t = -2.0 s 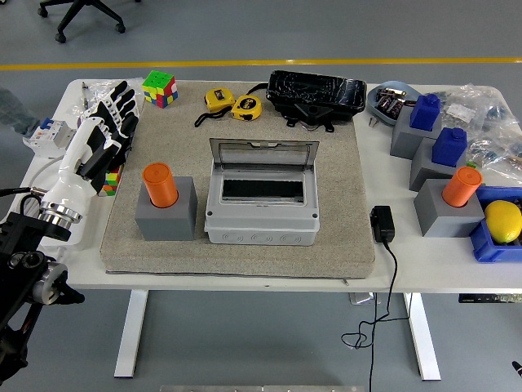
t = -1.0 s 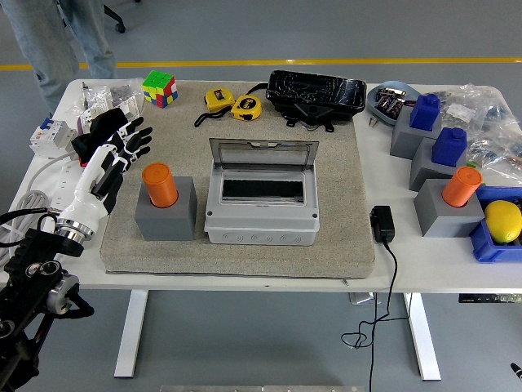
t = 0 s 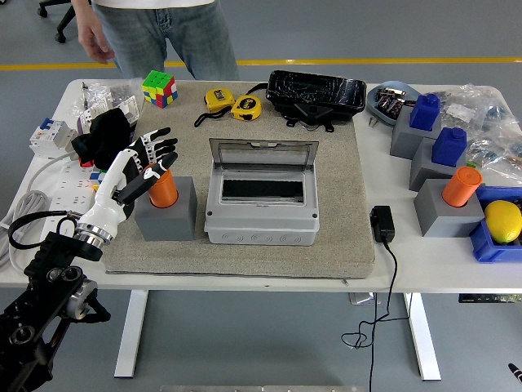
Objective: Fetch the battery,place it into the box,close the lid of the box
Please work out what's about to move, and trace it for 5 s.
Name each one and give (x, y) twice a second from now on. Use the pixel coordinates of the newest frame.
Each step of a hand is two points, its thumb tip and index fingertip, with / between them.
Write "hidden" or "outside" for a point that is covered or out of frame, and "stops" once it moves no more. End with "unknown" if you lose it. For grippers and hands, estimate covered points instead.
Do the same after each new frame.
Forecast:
orange cylindrical battery: (161, 185) (161, 185) (161, 185) (161, 185) (161, 185) (161, 185) (160, 186) (154, 189) (153, 190) (148, 185) (138, 166)
gray block with round hole: (166, 209) (166, 209) (166, 209) (166, 209) (166, 209) (166, 209) (166, 209) (161, 212) (160, 213) (156, 214) (156, 214)
left robot hand: (176, 155)/(170, 130) (188, 167)/(174, 133) (195, 177)/(173, 134) (197, 184)/(176, 139) (198, 185)/(178, 148) (200, 185)/(183, 164) (200, 185)/(180, 171) (197, 182)/(171, 175) (197, 183)/(170, 176) (191, 171)/(164, 165) (188, 154)/(158, 146)
human hand on the left: (108, 51)/(106, 63) (135, 15)/(132, 24) (151, 21)/(149, 30) (144, 25)/(141, 36) (145, 24)/(142, 34) (158, 18)/(155, 27) (184, 18)/(184, 28) (198, 16)/(196, 24) (205, 15)/(201, 24) (198, 18)/(193, 29) (195, 20)/(190, 31)
human hand on the right: outside outside outside outside outside outside (274, 33)/(282, 43) (256, 127)/(255, 146) (256, 132)/(260, 158) (255, 126)/(260, 158) (255, 124)/(260, 158)

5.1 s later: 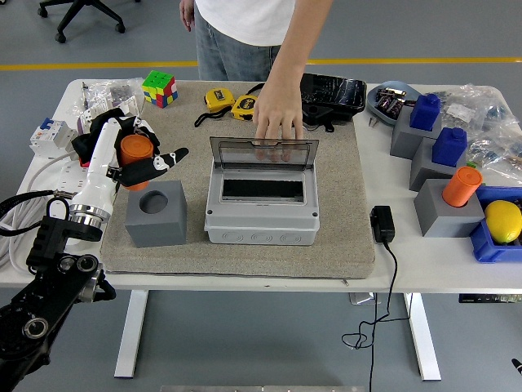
orange cylindrical battery: (136, 162) (179, 156) (250, 205) (267, 200) (273, 186) (281, 180) (276, 177) (269, 176) (268, 175) (268, 174) (272, 171)
left robot hand: (188, 150)/(157, 142) (234, 176)/(208, 155) (290, 234)/(275, 212) (300, 228)/(288, 209) (304, 213)/(294, 194) (312, 205)/(299, 188) (305, 201)/(293, 185) (294, 200)/(286, 183) (299, 198)/(285, 182) (318, 193)/(286, 180) (329, 189)/(291, 178)

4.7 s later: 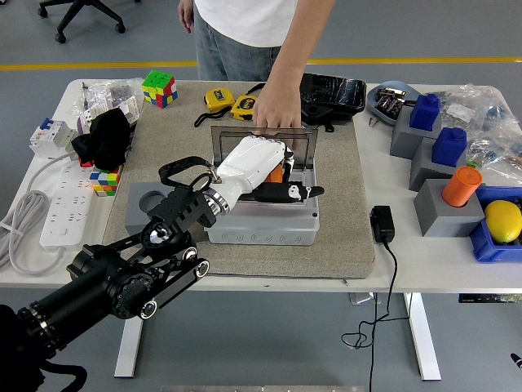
orange cylindrical battery: (268, 174) (275, 170) (280, 176) (270, 188) (271, 192) (275, 192) stops
tinted transparent box lid: (264, 147) (264, 147) (264, 147) (264, 146) (264, 147) (264, 148) (264, 148) (263, 153) (263, 158) (263, 172) (263, 184)
left robot hand: (324, 190)/(286, 180) (333, 188)/(294, 176) (336, 195)/(299, 181) (338, 193)/(319, 156) (344, 178)/(326, 124) (341, 161)/(320, 101) (296, 161)/(278, 124) (299, 168)/(279, 135) (293, 184)/(274, 150) (282, 204)/(266, 168) (277, 203)/(266, 174)
human hand on the left: (193, 21)/(189, 33) (193, 22)/(189, 33) (193, 22)/(189, 33) (193, 22)/(189, 33) (194, 22)/(189, 33) (194, 22)/(189, 33) (193, 22)/(188, 33) (193, 22)/(188, 33) (192, 23)/(188, 34) (179, 18)/(176, 28) (157, 8)/(153, 19)
human hand on the right: (254, 124)/(260, 158) (254, 124)/(260, 158) (254, 124)/(260, 158) (254, 124)/(260, 158) (254, 124)/(260, 158) (253, 124)/(260, 157) (252, 124)/(260, 157) (251, 123)/(260, 157) (250, 123)/(259, 156) (252, 122)/(260, 155) (242, 112)/(250, 131)

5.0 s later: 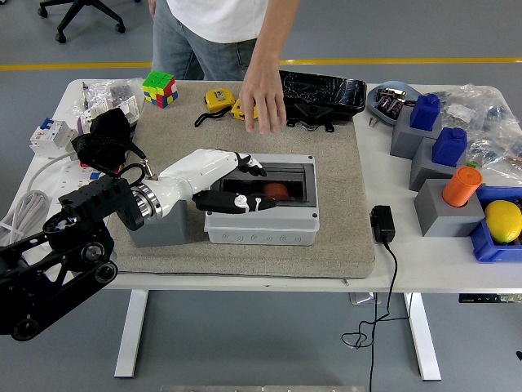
left robot hand: (277, 203)/(266, 174) (139, 51)/(169, 31) (25, 55)/(81, 44) (48, 68)/(79, 51) (60, 76)/(69, 55) (66, 83)/(85, 72) (62, 84)/(88, 76) (59, 82)/(86, 77) (58, 82)/(86, 77) stops
right robot hand: (517, 353)/(520, 390) (509, 358)/(520, 390) stops
human hand on the left: (157, 8)/(153, 19) (10, 8)/(3, 26) outside outside outside outside outside outside outside outside outside

